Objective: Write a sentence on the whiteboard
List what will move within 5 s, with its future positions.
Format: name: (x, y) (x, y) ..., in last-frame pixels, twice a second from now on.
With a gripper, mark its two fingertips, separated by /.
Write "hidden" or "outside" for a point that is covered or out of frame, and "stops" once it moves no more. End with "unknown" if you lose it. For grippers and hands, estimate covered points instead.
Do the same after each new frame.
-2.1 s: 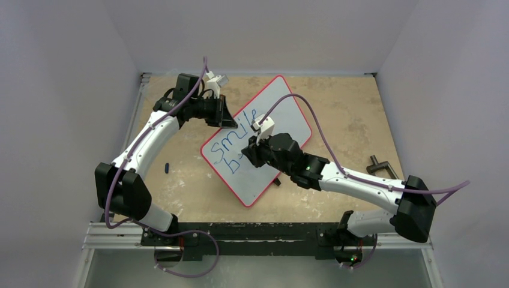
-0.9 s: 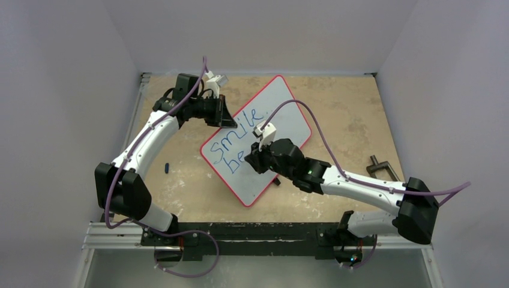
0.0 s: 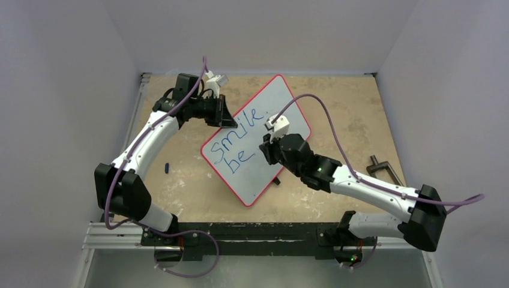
blue marker: (266, 148) (273, 146) (266, 164) (259, 174) (257, 172) (255, 171) (254, 170) (253, 172) (253, 173) (253, 171) (252, 169)
robot's right gripper: (262, 145)/(262, 145) (268, 142)/(268, 142) (261, 162)/(261, 161) (254, 173)/(254, 172) (251, 169)/(251, 169) (248, 168)/(249, 168) (248, 168)/(249, 168) (246, 171)/(247, 171) (248, 173)/(248, 173) (248, 168)/(248, 168) (247, 167)/(247, 166)

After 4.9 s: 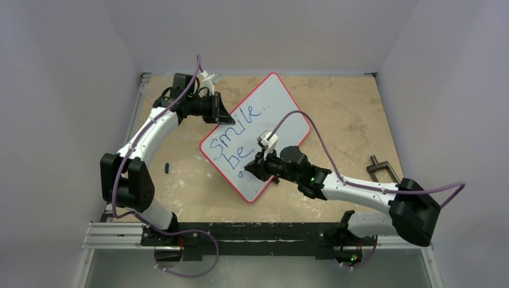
blue marker: (251, 168) (259, 177) (258, 178) (255, 176) (257, 167) (256, 167) (255, 166) (257, 169) (260, 171) (257, 168) (255, 163)
robot's right gripper: (246, 166)/(247, 166) (254, 175)/(254, 175) (254, 178)/(254, 178) (249, 176)/(249, 176) (253, 165)/(253, 164) (252, 165)/(252, 165) (250, 164)/(251, 164) (252, 166)/(253, 166) (255, 170)/(255, 169) (251, 166)/(252, 165) (250, 160)/(251, 160)

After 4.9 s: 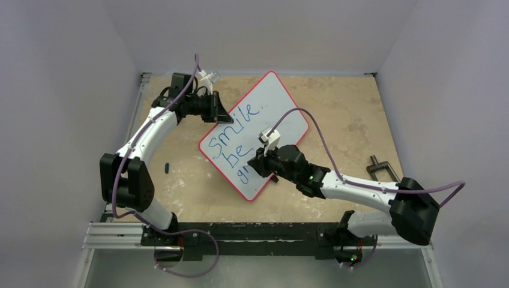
blue marker: (254, 163) (258, 162) (260, 160) (263, 157) (263, 159) (262, 161) (261, 163) (263, 161) stops
robot's right gripper: (250, 161)/(250, 161) (252, 159)/(253, 158) (255, 157)/(255, 157) (258, 155)/(259, 155) (257, 157)/(257, 156) (254, 158)/(255, 158) (255, 163)/(256, 163) (257, 159)/(258, 159) stops

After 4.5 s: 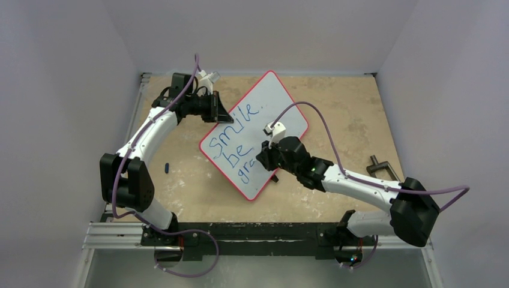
blue marker: (263, 158) (265, 159) (267, 161) (265, 149) (267, 153) (266, 155) (265, 153) stops
robot's right gripper: (258, 156)/(258, 156) (258, 156)/(258, 156) (261, 161)/(262, 160) (260, 144)/(261, 144) (264, 153)/(265, 152) (259, 153)/(260, 153) (260, 153)/(261, 153) (262, 144)/(263, 143) (262, 143)/(262, 142) (259, 147)/(260, 147) (261, 149)/(261, 149)

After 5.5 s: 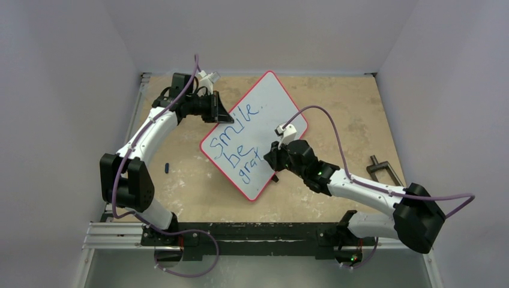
blue marker: (271, 157) (270, 153) (270, 148) (272, 144) (272, 144) (271, 144) (271, 145) (270, 144) (270, 143) (273, 143) (276, 143)
robot's right gripper: (266, 156)/(266, 156) (266, 154)/(267, 153) (265, 147)/(266, 147) (268, 141)/(268, 141) (267, 142)/(267, 141) (265, 144)/(266, 144) (266, 142)/(267, 142) (264, 139)/(265, 139) (264, 141)/(265, 141) (266, 147)/(267, 147) (273, 147)/(273, 147)

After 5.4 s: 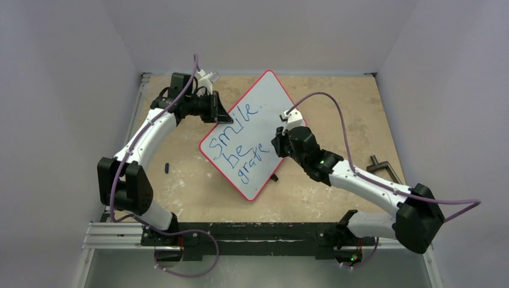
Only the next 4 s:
blue marker: (278, 142) (281, 131) (279, 124) (275, 125) (276, 129) (277, 133) (282, 136) (285, 149) (282, 150)
robot's right gripper: (274, 140)/(274, 140) (281, 124)/(281, 124) (273, 122)/(274, 122) (268, 123)/(268, 123) (266, 126)/(266, 125) (271, 132)/(272, 132) (276, 136)/(277, 136) (280, 150)/(280, 150) (273, 146)/(274, 146)

